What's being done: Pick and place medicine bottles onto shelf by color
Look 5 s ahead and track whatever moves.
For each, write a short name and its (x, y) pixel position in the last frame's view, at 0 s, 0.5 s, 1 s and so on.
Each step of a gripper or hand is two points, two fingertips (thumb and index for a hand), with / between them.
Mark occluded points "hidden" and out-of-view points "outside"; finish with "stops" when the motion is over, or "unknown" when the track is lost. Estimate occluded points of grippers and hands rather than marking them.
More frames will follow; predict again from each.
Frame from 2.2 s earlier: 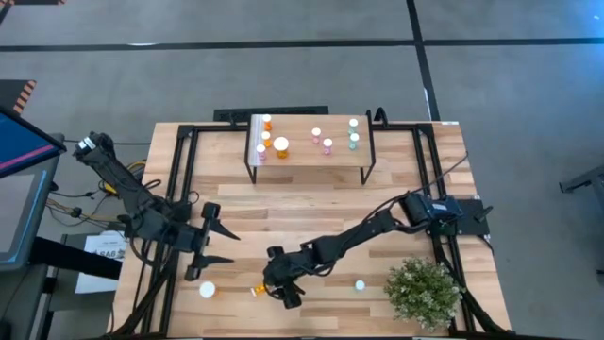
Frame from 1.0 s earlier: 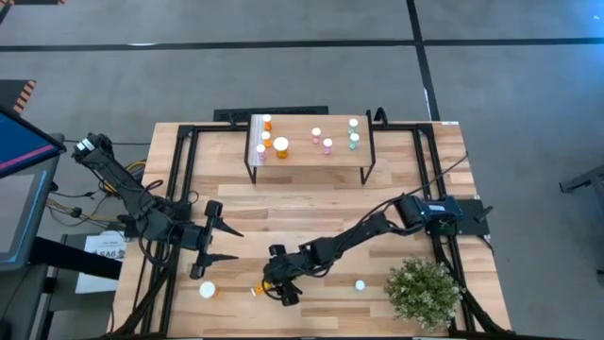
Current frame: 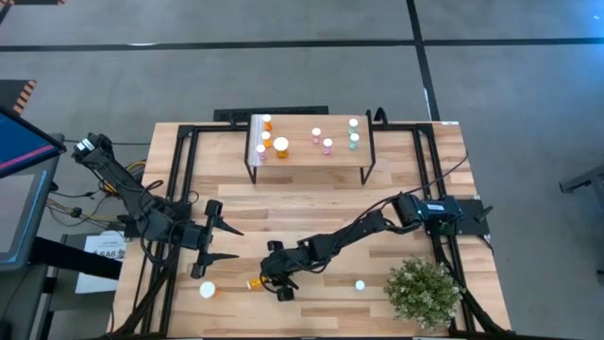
small orange pill bottle: (257, 282) (257, 280) (270, 251) (283, 222) (286, 217) (286, 219) (286, 222) stops
robot's left gripper: (244, 237)/(239, 256) (243, 234)/(239, 253) (244, 233)/(240, 252) (254, 221)/(255, 240) (269, 208)/(271, 231) (275, 206)/(277, 229) (277, 213)/(277, 231) (277, 215)/(276, 233) (277, 215)/(277, 229) (277, 221)/(276, 231) (284, 219)/(283, 233)
robot's right gripper: (264, 282)/(263, 276) (264, 279)/(263, 272) (278, 252)/(278, 245) (292, 222)/(293, 215) (292, 222)/(293, 215) (292, 222)/(293, 215) (291, 227)/(292, 220) stops

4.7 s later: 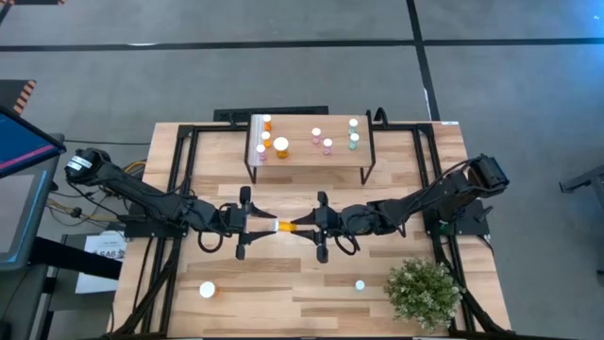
small orange pill bottle: (285, 226) (285, 226) (285, 227) (285, 227) (285, 227) (285, 212) (282, 176) (280, 148) (278, 116) (280, 113) (281, 122)
robot's left gripper: (277, 219)/(276, 232) (289, 220)/(288, 233) (288, 222)/(287, 233) (287, 223)/(286, 230) (287, 223)/(286, 230) (287, 215)/(287, 222) (284, 171)/(284, 178) (286, 147)/(286, 154) (280, 109)/(281, 115) (282, 109)/(282, 115) (283, 121)/(283, 126)
robot's right gripper: (291, 231)/(292, 224) (291, 232)/(292, 224) (292, 232)/(292, 224) (292, 232)/(292, 224) (293, 233)/(294, 224) (309, 232)/(310, 217) (315, 235)/(317, 220) stops

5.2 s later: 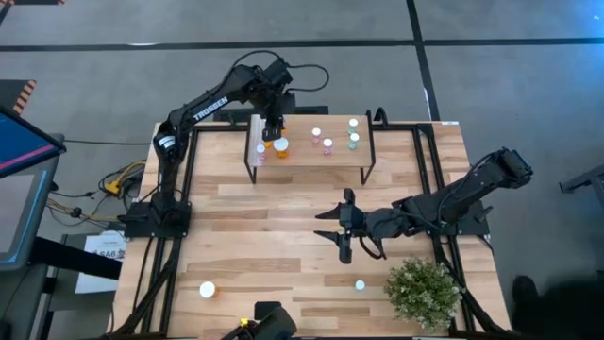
small orange pill bottle: hidden hidden (267, 122) (267, 122) (265, 122) (261, 126) (259, 131) stops
robot's left gripper: (283, 123)/(283, 129) (282, 125)/(282, 131) (282, 124)/(282, 129) (283, 123)/(284, 128) (284, 125)/(285, 130) (281, 123)/(283, 133) (283, 120)/(284, 130) (281, 118)/(283, 129) (279, 108)/(281, 122) (270, 104)/(272, 118) (266, 100)/(268, 113)

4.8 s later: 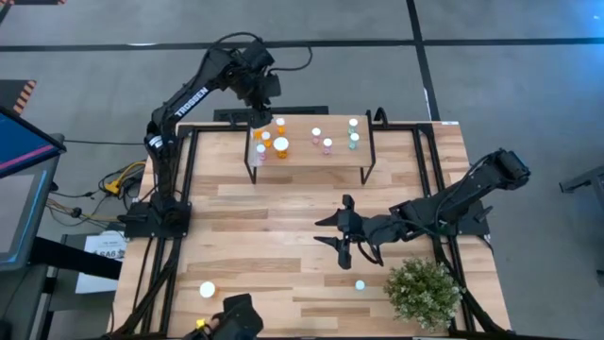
hand on the left: (209, 330)/(216, 320) (182, 337)/(190, 330) (189, 334)/(197, 324) (190, 337)/(194, 325) (205, 336)/(201, 326) (212, 334)/(205, 322) (215, 331)/(208, 320) (215, 331)/(209, 320) (215, 331)/(210, 320) (215, 331)/(210, 320) outside
robot's left gripper: (268, 105)/(271, 118) (250, 113)/(252, 124) (251, 119)/(252, 130) (247, 116)/(249, 128) (252, 117)/(253, 132) (255, 118)/(256, 135) (256, 119)/(257, 135) (256, 122)/(257, 136) (257, 118)/(258, 128) stops

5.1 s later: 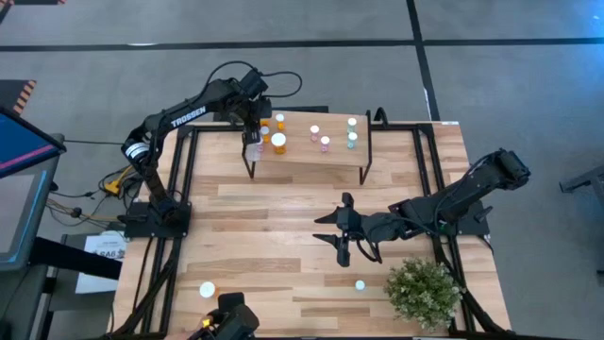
small orange pill bottle: (261, 123) (261, 123) (261, 122) (263, 124) (268, 128) (272, 131) (282, 179) (286, 200) stops
robot's left gripper: (257, 119)/(258, 127) (258, 120)/(258, 125) (258, 120)/(258, 124) (260, 114)/(260, 119) (254, 108)/(255, 112) (266, 126)/(266, 130) (282, 178)/(280, 183) (285, 197)/(282, 202) (285, 197)/(282, 203) (285, 197)/(282, 203) (285, 192)/(281, 202)
robot's right gripper: (313, 236)/(315, 221) (313, 236)/(315, 221) (313, 236)/(315, 221) (313, 236)/(315, 221) (313, 236)/(315, 221) (312, 223)/(316, 210) (309, 203)/(316, 190) (297, 217)/(303, 197) (289, 210)/(297, 191) (288, 209)/(293, 198) (290, 209)/(292, 202)

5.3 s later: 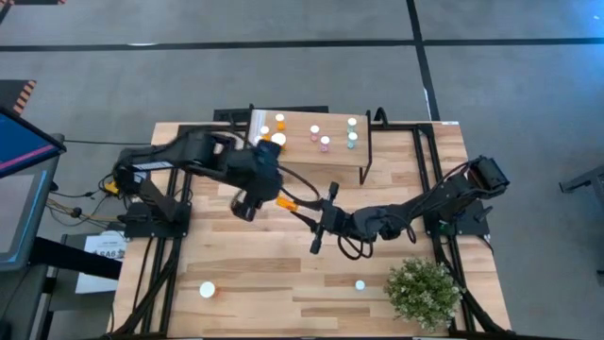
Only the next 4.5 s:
small orange pill bottle: (286, 203) (302, 201) (314, 200) (314, 201) (314, 203) (314, 205) (313, 206) (311, 205) (307, 200) (305, 195)
robot's left gripper: (281, 179)/(274, 197) (272, 184)/(266, 202) (298, 186)/(293, 212) (308, 190)/(303, 211) (306, 195)/(303, 209) (306, 200)/(303, 209) (305, 200)/(303, 209) (305, 201)/(303, 210) (305, 202)/(303, 210) (299, 187)/(297, 196)
robot's right gripper: (291, 209)/(293, 201) (318, 205)/(320, 197) (321, 208)/(322, 200) (321, 209)/(322, 201) (321, 209)/(321, 201) (321, 210)/(321, 202) (320, 210)/(321, 201) (318, 211)/(320, 197) (314, 207)/(316, 195) (312, 210)/(314, 197)

